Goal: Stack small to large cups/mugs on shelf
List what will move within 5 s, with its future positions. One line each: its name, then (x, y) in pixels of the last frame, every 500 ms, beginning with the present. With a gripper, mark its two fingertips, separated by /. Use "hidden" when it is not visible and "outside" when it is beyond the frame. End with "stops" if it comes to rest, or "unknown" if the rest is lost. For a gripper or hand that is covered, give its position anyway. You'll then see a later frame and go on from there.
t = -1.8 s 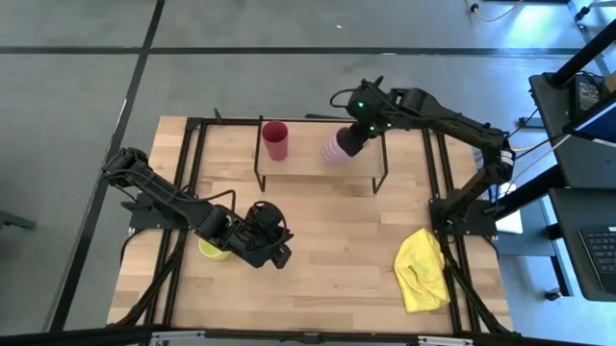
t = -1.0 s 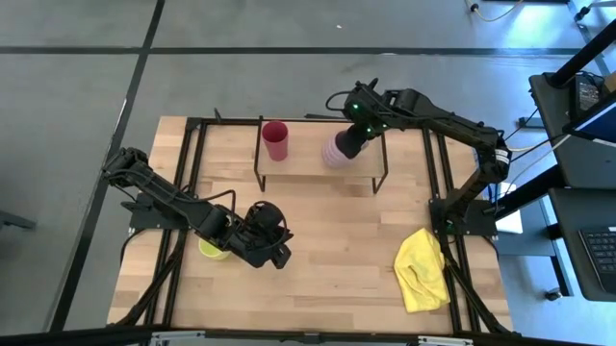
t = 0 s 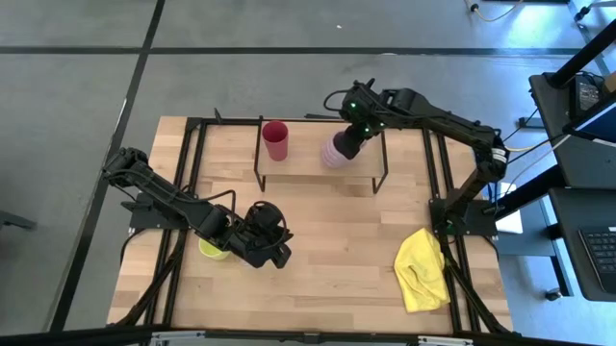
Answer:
lavender ribbed mug: (337, 148) (337, 148) (336, 146) (336, 146) (336, 146) (335, 147) (329, 150) (322, 151) (318, 152) stops
robot's right gripper: (345, 138)/(347, 136) (341, 138)/(345, 134) (338, 137)/(343, 131) (350, 118)/(355, 113) (361, 127)/(361, 127) (350, 142)/(351, 142) (342, 149)/(342, 148) (335, 154)/(335, 154) (328, 155)/(329, 155) (320, 157)/(320, 157) (320, 157)/(320, 157)

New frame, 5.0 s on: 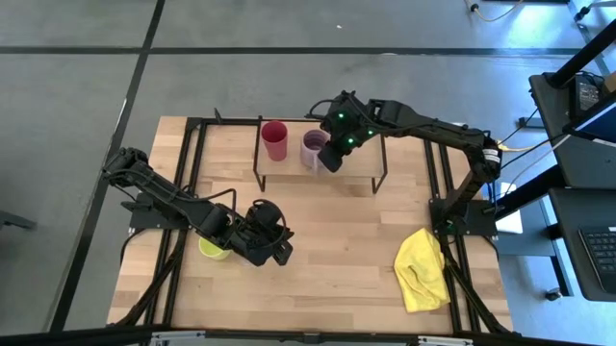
robot's right gripper: (320, 157)/(320, 157) (331, 148)/(331, 148) (329, 148)/(329, 148) (325, 146)/(325, 146) (324, 151)/(324, 151) (321, 154)/(321, 154) (317, 161)/(317, 161) (313, 164)/(313, 164) (315, 166)/(315, 166) (316, 163)/(316, 163) (310, 170)/(311, 170)

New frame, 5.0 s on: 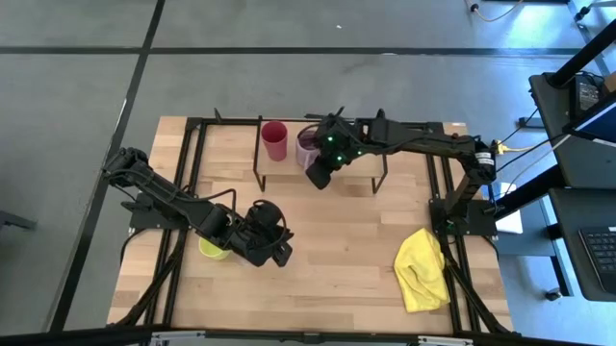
robot's left gripper: (290, 231)/(293, 235) (290, 232)/(292, 236) (290, 232)/(292, 236) (290, 232)/(292, 236) (296, 229)/(299, 232) (302, 212)/(303, 217) (243, 188)/(244, 192) (205, 205)/(209, 207) (204, 229)/(209, 232) (204, 235)/(208, 239) (208, 230)/(211, 233)
robot's right gripper: (310, 170)/(311, 170) (323, 163)/(323, 163) (322, 154)/(323, 154) (321, 151)/(321, 150) (322, 173)/(323, 172) (326, 203)/(322, 200) (319, 196)/(312, 190) (305, 161)/(304, 153) (308, 139)/(308, 131) (306, 130)/(308, 123) (308, 122)/(311, 116)

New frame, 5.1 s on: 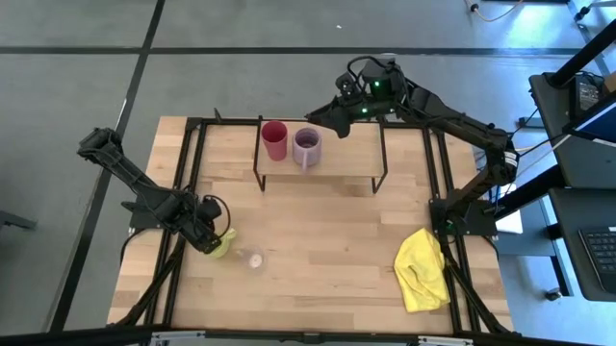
yellow-green mug: (217, 242) (220, 234) (234, 219) (264, 203) (282, 218) (290, 237) (303, 242) (319, 243) (333, 233) (340, 227) (342, 226)
robot's left gripper: (211, 228)/(213, 231) (219, 219)/(219, 219) (234, 205)/(234, 205) (262, 188)/(262, 188) (287, 203)/(287, 203) (301, 226)/(301, 226) (300, 237)/(300, 238) (308, 232)/(305, 236) (316, 228)/(315, 232) (322, 227)/(322, 230) (316, 241)/(316, 241)
robot's right gripper: (308, 120)/(311, 114) (311, 120)/(314, 114) (309, 125)/(313, 120) (316, 113)/(319, 107) (350, 113)/(357, 104) (369, 154)/(380, 150) (374, 190)/(384, 183) (364, 209)/(374, 201) (364, 209)/(374, 201) (384, 219)/(390, 216) (375, 229)/(375, 229)

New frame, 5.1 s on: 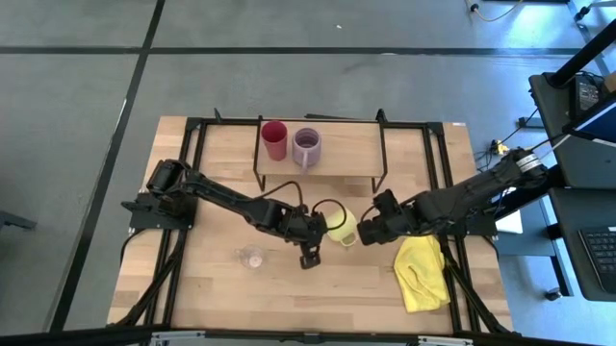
yellow-green mug: (342, 226) (341, 225) (341, 225) (338, 228) (336, 229) (335, 229) (329, 230) (323, 231) (317, 231) (310, 231) (311, 231)
robot's left gripper: (319, 242)/(319, 242) (318, 240)/(318, 240) (322, 243)/(322, 243) (323, 240)/(323, 240) (323, 240)/(323, 240) (322, 243)/(322, 243) (322, 243)/(322, 243) (322, 241)/(322, 241) (291, 232)/(291, 232) (283, 222)/(283, 222) (294, 219)/(294, 219)
robot's right gripper: (372, 227)/(372, 227) (367, 214)/(368, 214) (360, 212)/(360, 212) (348, 214)/(348, 214) (350, 206)/(350, 206) (352, 219)/(352, 219) (340, 224)/(340, 224) (333, 223)/(333, 223) (336, 223)/(336, 223) (334, 224)/(334, 224) (332, 233)/(332, 233)

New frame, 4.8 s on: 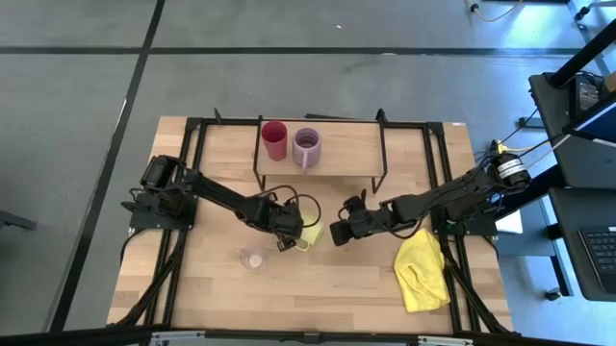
yellow-green mug: (310, 231) (312, 232) (321, 233) (323, 235) (321, 233) (321, 233) (322, 233) (323, 233) (325, 233) (337, 204) (348, 172)
robot's left gripper: (286, 222)/(286, 222) (297, 219)/(297, 219) (306, 224)/(306, 224) (307, 224)/(307, 224) (302, 227)/(303, 228) (303, 230)/(305, 233) (303, 231)/(306, 235) (303, 229)/(306, 233) (303, 227)/(306, 231) stops
robot's right gripper: (333, 232)/(333, 232) (325, 237)/(326, 237) (315, 229)/(315, 229) (316, 226)/(316, 226) (307, 223)/(309, 222) (338, 222)/(341, 218) (332, 229)/(335, 225) (332, 220)/(333, 219) (333, 221)/(334, 221) (343, 197)/(343, 197) (361, 138)/(361, 138)

